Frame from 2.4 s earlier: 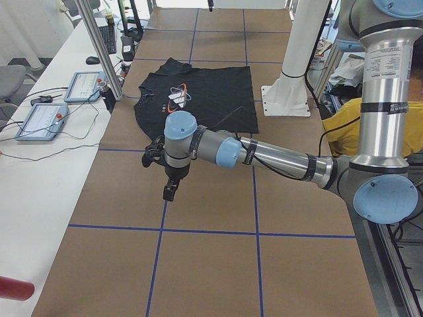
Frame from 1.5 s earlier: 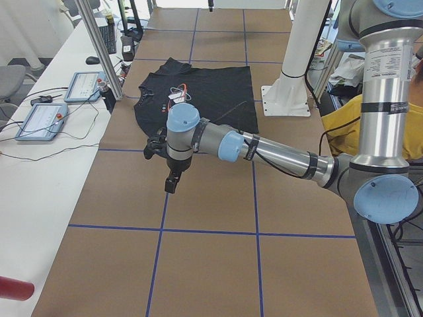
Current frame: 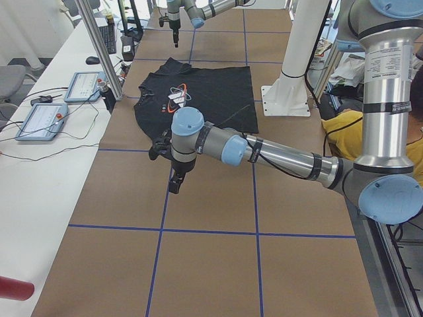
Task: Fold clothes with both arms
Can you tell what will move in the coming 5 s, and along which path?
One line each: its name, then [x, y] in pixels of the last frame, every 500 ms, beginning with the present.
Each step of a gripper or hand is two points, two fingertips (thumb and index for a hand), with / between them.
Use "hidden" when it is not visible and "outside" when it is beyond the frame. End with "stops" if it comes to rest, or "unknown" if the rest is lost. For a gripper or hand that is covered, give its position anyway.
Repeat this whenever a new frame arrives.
pink plush toy: hidden hidden hidden [363, 94] [361, 95] [358, 97] [356, 99] [357, 99] [359, 100] [361, 100] [364, 100]
robot's left gripper: [175, 191]/[186, 172] [175, 190]/[185, 171] [175, 190]/[186, 171] [175, 190]/[186, 171] [175, 190]/[186, 171] [175, 190]/[186, 171] [176, 189]/[186, 170] [176, 191]/[186, 172] [176, 194]/[186, 175] [172, 183]/[184, 166] [153, 167]/[164, 151]
robot's right gripper: [178, 47]/[178, 41] [172, 56]/[173, 50] [170, 57]/[171, 52] [172, 60]/[173, 55] [172, 59]/[172, 58] [170, 57]/[170, 57] [173, 62]/[173, 62] [169, 72]/[169, 72] [167, 78]/[167, 78] [169, 82]/[170, 81] [182, 76]/[183, 71]

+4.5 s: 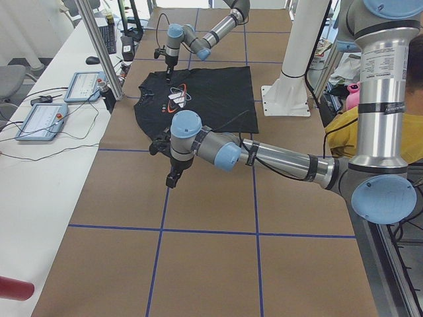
hand on the right: outside outside outside [376, 93]/[381, 86] [378, 94]/[379, 85] [380, 94]/[377, 84] [380, 95]/[380, 86] [379, 95]/[381, 88] [377, 94]/[376, 87] [375, 93]/[371, 86] [372, 93]/[368, 85]
robot's left gripper: [173, 185]/[185, 167] [155, 168]/[166, 152] [155, 155]/[165, 140] [159, 156]/[166, 142] [158, 152]/[164, 141] [157, 152]/[162, 143] [157, 151]/[161, 144] [158, 150]/[161, 145] [161, 137]/[161, 137] [165, 115]/[165, 115] [161, 108]/[161, 108]
robot's right gripper: [169, 82]/[170, 81] [180, 77]/[182, 72] [190, 60]/[192, 56] [195, 54]/[197, 51] stops

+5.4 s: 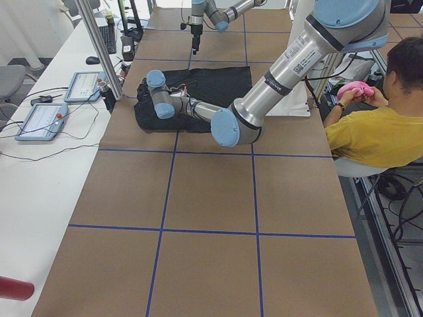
pink plush toy: [356, 92] [357, 90] [359, 91] [362, 94] [365, 97] [363, 96] [359, 95] [356, 94] [361, 96] stops
hand on the left: [356, 95]/[358, 90] [359, 97]/[359, 92] [361, 99]/[358, 93] [362, 99]/[356, 94] [363, 99]/[355, 94] [358, 98]/[351, 94] [353, 97]/[346, 94] [348, 96]/[342, 93] [354, 98]/[347, 96] stops
hand on the right: [366, 98]/[371, 89] [366, 101]/[370, 93] [369, 101]/[372, 95] [373, 100]/[377, 95] [377, 98]/[382, 95] outside outside outside outside outside outside
robot's left gripper: [162, 108]/[162, 108] [163, 107]/[165, 96] [173, 109]/[176, 94] [178, 111]/[182, 95] [181, 111]/[184, 95] [181, 111]/[184, 95] [181, 112]/[184, 96] [181, 113]/[185, 97] [182, 115]/[185, 99] [201, 118]/[200, 101] [237, 131]/[233, 115]
robot's right gripper: [195, 54]/[198, 51] [196, 52]/[199, 49] [205, 56]/[212, 53] [222, 59]/[230, 56] [235, 63]/[243, 59] [245, 68]/[251, 63] [248, 69]/[253, 65] [250, 68]/[252, 66] [251, 66]/[251, 66] [252, 65]/[252, 65] [254, 64]/[254, 64]

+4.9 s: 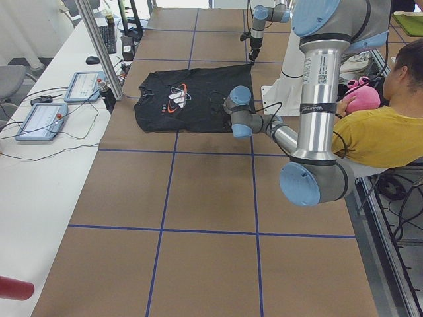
pink plush toy: [362, 96] [362, 96] [362, 96] [358, 95] [353, 94] [350, 93] [352, 94] [354, 96] stops
hand on the left: [354, 98]/[347, 96] [354, 98]/[347, 96] [354, 98]/[346, 96] [350, 101]/[343, 98] [345, 104]/[339, 100] [342, 105]/[336, 101] [345, 103]/[337, 100] [348, 100]/[338, 99] [346, 103]/[339, 98] [344, 106]/[340, 97] [342, 111]/[337, 102]
hand on the right: outside outside outside outside outside [355, 93]/[366, 86] [358, 93]/[368, 88] [360, 92]/[370, 90] [364, 92]/[373, 91] stops
robot's left gripper: [230, 128]/[227, 113] [252, 131]/[246, 117] [260, 134]/[254, 122] [258, 134]/[254, 125] [258, 134]/[254, 126] [258, 135]/[254, 127] [258, 134]/[255, 128] [257, 133]/[255, 129] [256, 127]/[256, 127] [258, 119]/[257, 119] [259, 111]/[259, 111]
robot's right gripper: [254, 64]/[254, 64] [254, 64]/[254, 64] [254, 64]/[254, 64] [254, 64]/[254, 64] [254, 64]/[254, 64] [254, 64]/[254, 64] [254, 64]/[254, 64] [254, 64]/[254, 64] [254, 64]/[254, 64] [260, 62]/[260, 62] [262, 58]/[262, 58]

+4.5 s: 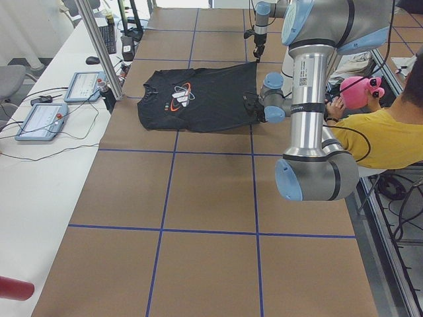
black printed t-shirt: [199, 98] [201, 97] [203, 96] [204, 95] [202, 95] [197, 95] [192, 94] [186, 94] [184, 94] [182, 95] [180, 95]
pink plush toy: [358, 92] [355, 94] [353, 97] [353, 98] [353, 97] [350, 97] [354, 99] [357, 101] [366, 96] [378, 88] [385, 84]
hand on the left: [344, 106]/[340, 97] [342, 110]/[337, 102] [340, 115]/[334, 107] [339, 114]/[334, 106] [340, 110]/[335, 102] [341, 112]/[335, 104] [342, 114]/[337, 108] [344, 116]/[339, 111] [347, 110]/[342, 104] [350, 101]/[346, 93] [354, 94]/[351, 84]
hand on the right: [367, 92]/[375, 91] [364, 93]/[373, 90] [362, 95]/[370, 90] [363, 93]/[371, 88] [368, 90]/[373, 87] [371, 93]/[370, 88] [370, 98]/[370, 91] [370, 104]/[370, 94] outside outside outside
robot's left gripper: [258, 119]/[257, 119] [259, 112]/[259, 112] [257, 108]/[257, 108] [258, 106]/[258, 106] [256, 100]/[256, 99] [233, 94]/[233, 93] [203, 101]/[203, 101] [188, 106]/[188, 106] [172, 110]/[172, 109] [162, 115]/[162, 115] [153, 120]/[152, 119]
robot's right gripper: [259, 62]/[259, 62] [262, 58]/[262, 58] [263, 55]/[263, 55] [263, 52]/[263, 52] [259, 49]/[259, 49] [244, 46]/[244, 46] [222, 43]/[222, 42] [203, 41]/[203, 41] [190, 45]/[190, 45] [182, 50]/[183, 50] [176, 55]/[176, 55]

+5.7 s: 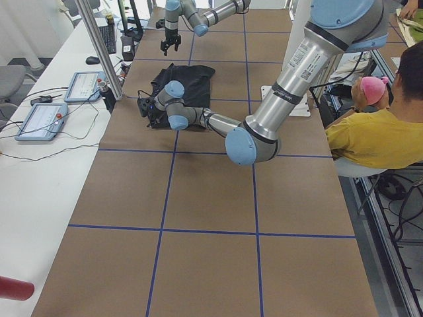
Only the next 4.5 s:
pink plush toy: [372, 90] [372, 89] [371, 87] [370, 87] [368, 93] [369, 91] [369, 87] [365, 86] [355, 89] [358, 88]
hand on the left: [363, 91]/[360, 78] [355, 91]/[351, 80] [348, 91]/[342, 83] [341, 92]/[334, 86] [338, 97]/[331, 90] [338, 99]/[331, 92] [338, 99]/[332, 93] [340, 100]/[334, 93] [345, 102]/[338, 95] [350, 106]/[343, 99]
hand on the right: [381, 94]/[385, 83] [381, 94]/[386, 83] [382, 94]/[388, 83] [382, 94]/[387, 83] [382, 94]/[382, 83] [382, 93]/[383, 82] [382, 91]/[385, 80] [379, 92]/[382, 82] [370, 95]/[370, 88] [370, 96]/[372, 89]
robot's left gripper: [148, 125]/[144, 112] [150, 120]/[145, 104] [151, 118]/[146, 103] stops
robot's right gripper: [167, 55]/[176, 51] [188, 54]/[198, 53] [201, 62]/[211, 61] [206, 67]/[216, 66] [208, 69]/[217, 68] [211, 69]/[214, 69] [217, 64]/[217, 64] [217, 66]/[217, 66] [212, 69]/[217, 68] [211, 70]/[219, 68]

